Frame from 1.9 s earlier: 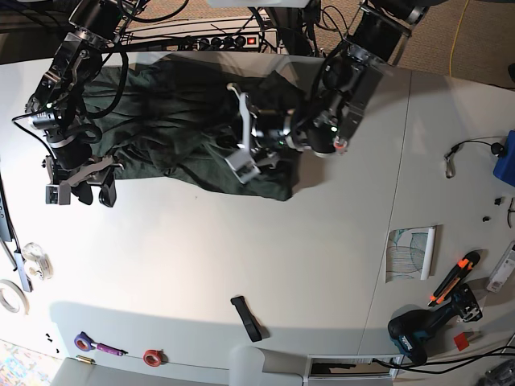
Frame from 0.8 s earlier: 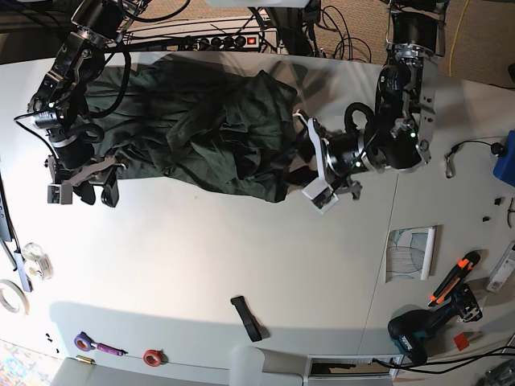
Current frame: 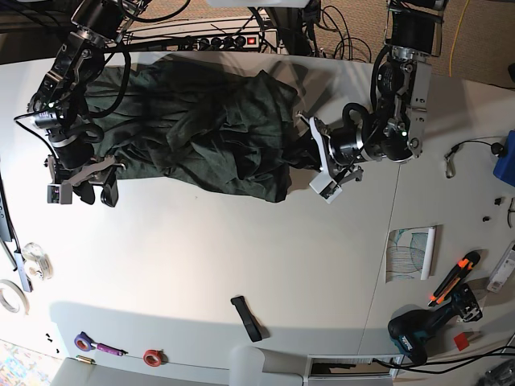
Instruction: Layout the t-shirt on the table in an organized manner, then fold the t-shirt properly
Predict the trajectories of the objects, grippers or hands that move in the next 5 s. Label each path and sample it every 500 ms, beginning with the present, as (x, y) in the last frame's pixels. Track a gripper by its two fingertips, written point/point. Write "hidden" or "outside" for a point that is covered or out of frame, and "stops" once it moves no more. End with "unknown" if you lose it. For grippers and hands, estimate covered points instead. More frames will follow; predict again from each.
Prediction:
robot's left gripper: (291, 167)/(286, 163) (279, 165)/(276, 161) (268, 173)/(267, 172) (285, 176)/(270, 161) (274, 174)/(268, 168) (230, 180)/(230, 180) (262, 210)/(246, 192) (289, 170)/(275, 157) (288, 174)/(276, 163) (275, 169)/(265, 160) (259, 174)/(258, 173)

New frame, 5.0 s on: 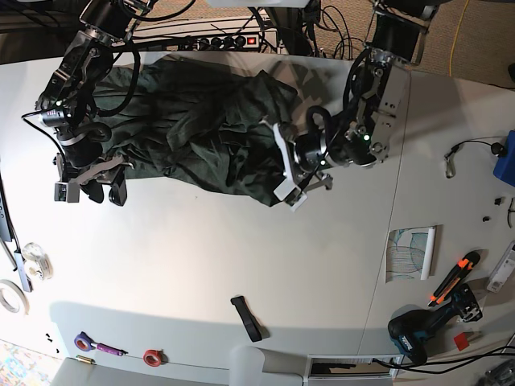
robot's left gripper: (259, 174)/(258, 173) (231, 192)/(230, 191) (209, 204)/(189, 182) (229, 197)/(229, 197) (224, 172)/(224, 172) (195, 191)/(195, 191) (184, 186)/(174, 169) (284, 170)/(268, 147) (274, 149)/(254, 132) (281, 141)/(267, 128) (245, 122)/(244, 121)

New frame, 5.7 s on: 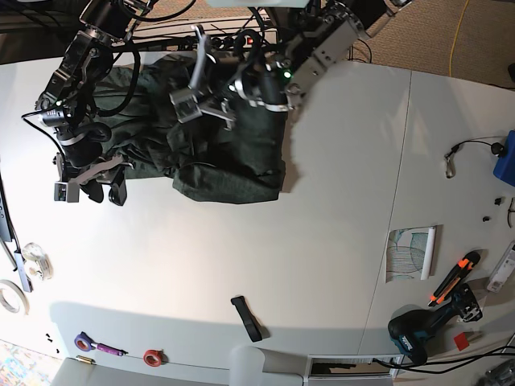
dark green t-shirt: (179, 128) (178, 127) (177, 126) (177, 125) (177, 125) (177, 125) (178, 125) (182, 125) (198, 126) (209, 125) (215, 124)
robot's left gripper: (169, 85)/(168, 83) (165, 91)/(157, 64) (171, 115)/(161, 86) (173, 114)/(164, 86) (172, 115)/(162, 87) (171, 115)/(162, 87) (172, 117)/(162, 89) (185, 127)/(174, 102) (215, 137)/(203, 113) (219, 137)/(207, 114) (273, 164)/(257, 144)
robot's right gripper: (127, 196)/(108, 195) (127, 196)/(108, 195) (38, 178)/(23, 168) (53, 134)/(46, 126) (74, 130)/(71, 122) (81, 135)/(78, 127) (92, 135)/(89, 131) (93, 152)/(92, 151) (159, 146)/(158, 147) (221, 157)/(220, 158) (256, 173)/(255, 174)

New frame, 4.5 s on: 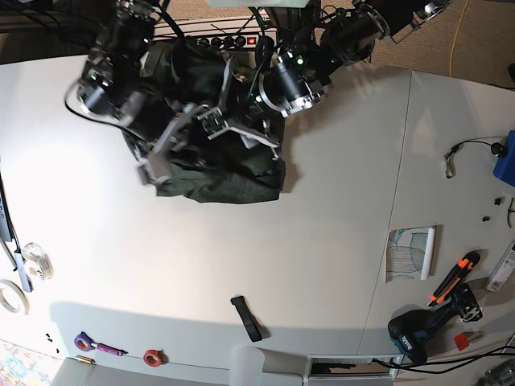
dark green t-shirt: (209, 125) (215, 124) (216, 124) (217, 124) (217, 124) (217, 124) (217, 124) (217, 124) (220, 126) (229, 127) (248, 122)
robot's left gripper: (219, 137)/(207, 114) (273, 164)/(257, 144) (303, 169)/(289, 154) (309, 169)/(295, 154) (346, 191)/(329, 179) (349, 192)/(332, 180) (331, 168)/(315, 156) stops
robot's right gripper: (221, 157)/(220, 158) (256, 173)/(255, 174) (249, 162)/(247, 163) (268, 149)/(266, 150) (289, 135)/(274, 148) (245, 166)/(224, 177) (159, 118)/(134, 122) (166, 119)/(147, 120) (167, 115)/(166, 115) (235, 102)/(234, 103) (280, 69)/(280, 69)

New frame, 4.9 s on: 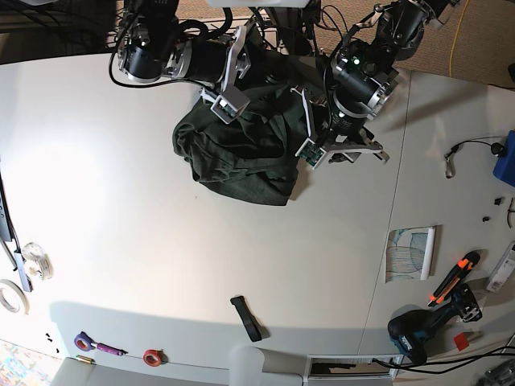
robot's left gripper: (330, 165)/(313, 153) (330, 166)/(313, 153) (329, 166)/(313, 153) (327, 165)/(311, 153) (327, 165)/(311, 153) (327, 165)/(310, 153) (330, 168)/(313, 155) (325, 172)/(308, 160) (273, 146)/(257, 130) (289, 127)/(274, 113) (272, 117)/(263, 108)
robot's right gripper: (285, 68)/(285, 69) (275, 101)/(262, 115) (223, 144)/(201, 159) (215, 157)/(208, 162) (223, 183)/(222, 184) (260, 201)/(259, 201) (281, 214)/(274, 219) (244, 225)/(231, 230) (244, 150)/(235, 156) (226, 132)/(215, 137) (226, 132)/(216, 137)

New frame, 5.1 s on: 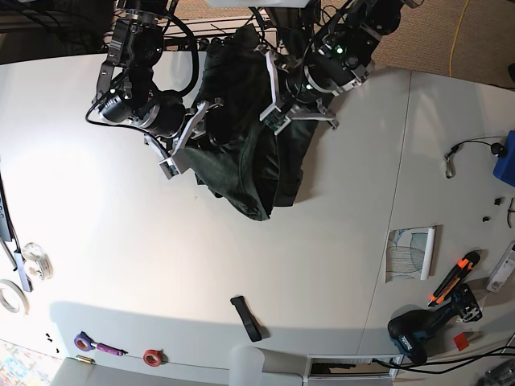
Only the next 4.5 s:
dark green t-shirt: (251, 125) (253, 125) (255, 125) (256, 125) (259, 131) (246, 143) (149, 135) (68, 124) stops
robot's left gripper: (270, 114)/(269, 113) (294, 130)/(293, 129) (326, 150)/(302, 128) (329, 164)/(304, 143) (364, 186)/(363, 186) (371, 172)/(370, 172) (362, 168)/(361, 168) (358, 169)/(357, 168) (356, 211)/(355, 210) (343, 203)/(342, 202)
robot's right gripper: (226, 132)/(215, 137) (224, 131)/(213, 137) (224, 131)/(213, 137) (231, 159)/(220, 166) (271, 142)/(271, 142) (262, 143)/(261, 144) (104, 149)/(103, 149) (67, 144)/(67, 143) (57, 214)/(56, 214) (89, 225)/(89, 225)

